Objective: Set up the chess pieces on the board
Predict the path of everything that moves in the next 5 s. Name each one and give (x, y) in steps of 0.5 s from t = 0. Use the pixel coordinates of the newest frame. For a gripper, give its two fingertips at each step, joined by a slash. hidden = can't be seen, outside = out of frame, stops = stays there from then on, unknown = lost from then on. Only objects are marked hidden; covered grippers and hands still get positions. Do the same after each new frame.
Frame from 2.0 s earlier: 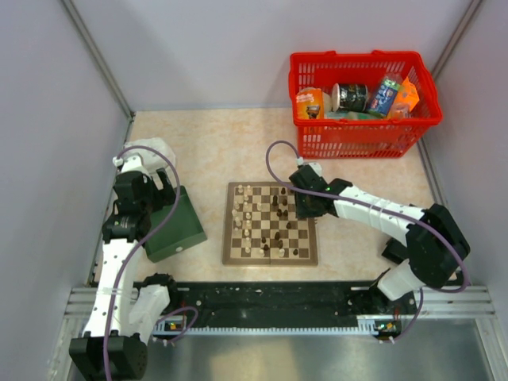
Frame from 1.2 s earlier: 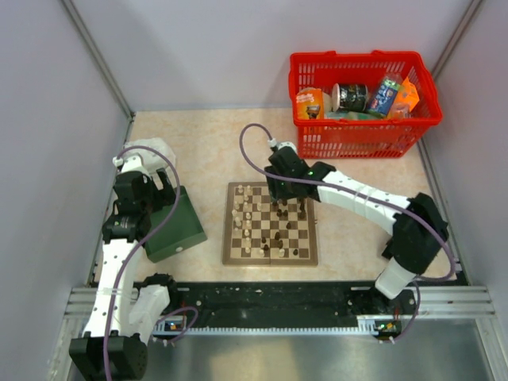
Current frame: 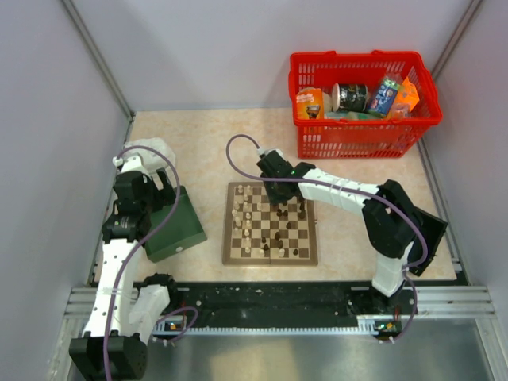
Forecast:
tall black chess piece: (275, 201) hidden hidden hidden hidden hidden hidden (303, 224) stops
robot's right gripper: (271, 200)/(276, 199) (276, 191)/(280, 190) (300, 214)/(303, 213) (301, 222)/(304, 221) (302, 222)/(305, 221) (302, 222)/(305, 222) (301, 222)/(307, 221) (297, 220)/(309, 219) (275, 218)/(288, 214) (272, 228)/(282, 225) (271, 231)/(279, 229)

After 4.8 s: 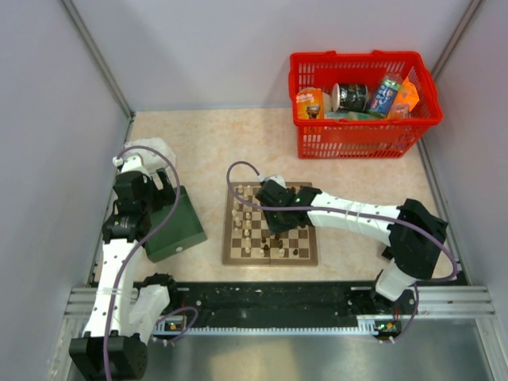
robot's right gripper: (271, 230)/(280, 227) (272, 233)/(279, 230) (274, 233)/(278, 232) (274, 234)/(279, 232) (276, 232)/(279, 231) (292, 221)/(295, 220) (304, 231)/(307, 230) stops

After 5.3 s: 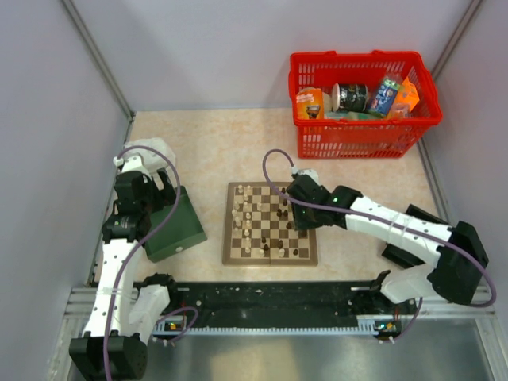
robot's right gripper: (295, 225)/(303, 223) (280, 215)/(288, 213) (272, 233)/(283, 229) (273, 238)/(284, 235) (275, 244)/(284, 241) (277, 243)/(282, 241) (281, 234)/(285, 233) (298, 238)/(303, 237) stops

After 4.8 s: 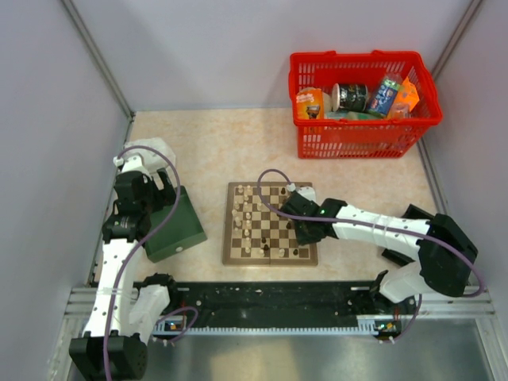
robot's right gripper: (301, 240)/(305, 239) (301, 240)/(307, 239) (298, 238)/(311, 236) (281, 217)/(294, 214) (273, 214)/(282, 211) (273, 211)/(281, 209) (274, 210)/(282, 208) (277, 211)/(281, 210) (275, 212)/(278, 211) (294, 219)/(297, 219) (308, 248)/(311, 247)

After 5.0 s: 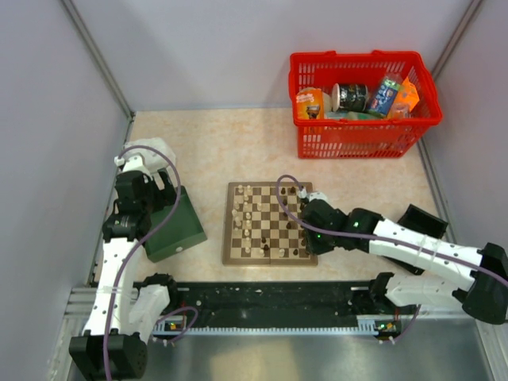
robot's right gripper: (308, 248)/(311, 248) (306, 250)/(309, 249) (304, 249)/(307, 249) (305, 250)/(308, 249) (303, 250)/(309, 249) (297, 245)/(305, 244) (278, 236)/(284, 233) (267, 242)/(272, 239) (264, 244)/(270, 241) stops

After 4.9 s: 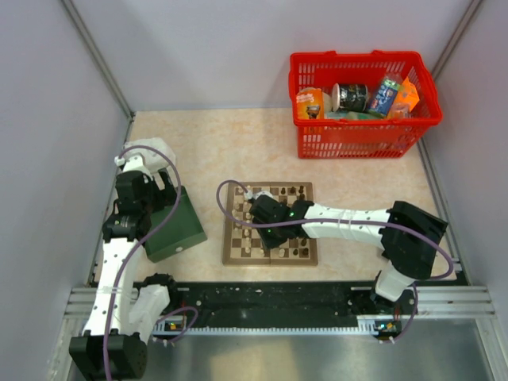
robot's right gripper: (264, 246)/(268, 244) (272, 240)/(275, 239) (289, 236)/(292, 235) (293, 240)/(296, 239) (292, 240)/(295, 239) (291, 241)/(295, 240) (291, 241)/(296, 239) (288, 240)/(293, 238) (289, 247)/(295, 245) (291, 249)/(297, 247) (293, 251)/(298, 249)

